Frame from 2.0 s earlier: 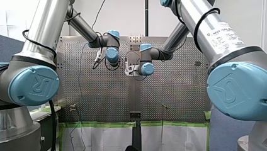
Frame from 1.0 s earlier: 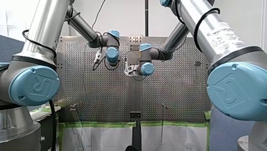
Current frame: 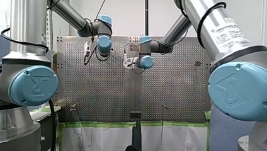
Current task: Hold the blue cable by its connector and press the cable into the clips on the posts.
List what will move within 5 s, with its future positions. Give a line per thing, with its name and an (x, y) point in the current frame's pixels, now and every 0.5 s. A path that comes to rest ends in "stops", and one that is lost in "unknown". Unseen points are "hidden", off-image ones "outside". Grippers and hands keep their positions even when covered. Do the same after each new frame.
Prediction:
blue cable: (93, 89) (93, 87) (89, 86) (85, 84) (84, 83) (81, 83) (79, 84) (78, 84) (77, 84) (78, 84) (80, 85)
robot's left gripper: (105, 53) (100, 44) (98, 44) (93, 45) (88, 44) (86, 41) (84, 41) (84, 42) (83, 41) (83, 40) (83, 43)
robot's right gripper: (132, 63) (130, 59) (128, 52) (125, 45) (122, 39) (121, 38) (121, 39) (122, 39) (122, 39) (124, 43) (126, 41)

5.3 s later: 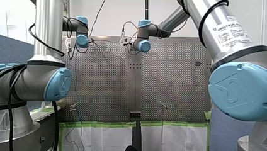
blue cable: (81, 86) (82, 86) (82, 86) (83, 86) (84, 86) (87, 86) stops
robot's left gripper: (85, 44) (85, 44) (84, 45) (81, 48) (82, 49) (82, 45) (85, 39) (86, 40) (89, 40) stops

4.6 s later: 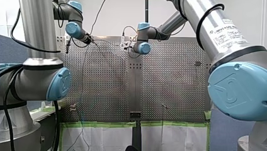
robot's left gripper: (89, 40) (90, 39) (96, 38) (97, 39) (100, 41) (100, 40) (99, 40) (100, 40) (101, 43) (105, 51) (109, 63)
robot's right gripper: (127, 47) (126, 47) (126, 47) (126, 47) (126, 47) (126, 47) (126, 47) (126, 47) (128, 51) (132, 60) (134, 66)

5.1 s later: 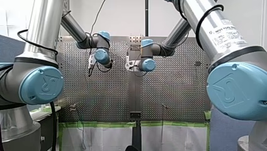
blue cable: (88, 86) (91, 85) (92, 85) (94, 85) (96, 84) (98, 84) (101, 84) (104, 84) (107, 84) (110, 84) (111, 84)
robot's left gripper: (110, 65) (113, 74) (116, 81) (121, 88) (125, 96) (134, 100) (142, 109) (144, 114) (147, 115) (150, 110) (153, 112)
robot's right gripper: (134, 67) (137, 72) (143, 79) (149, 96) (156, 109) (160, 116) (168, 115) (175, 114) (180, 113) (184, 110) (186, 109)

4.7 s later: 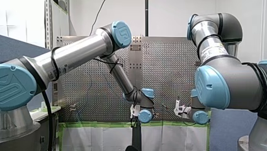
robot's left gripper: (151, 109) (153, 116) (157, 110) (157, 108) (156, 110) (154, 111) (154, 108) (156, 109) (152, 109) (150, 107) (149, 107)
robot's right gripper: (184, 110) (187, 108) (189, 109) (190, 108) (191, 107) (192, 107) (192, 106) (190, 104) (191, 109) (191, 105) (192, 102)

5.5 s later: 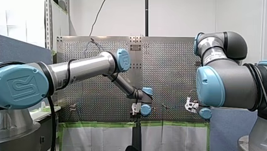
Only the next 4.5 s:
robot's left gripper: (149, 106) (149, 107) (148, 109) (154, 108) (162, 105) (158, 109) (164, 108) (164, 108) (164, 112) (165, 110)
robot's right gripper: (195, 105) (195, 105) (193, 105) (192, 105) (190, 105) stops

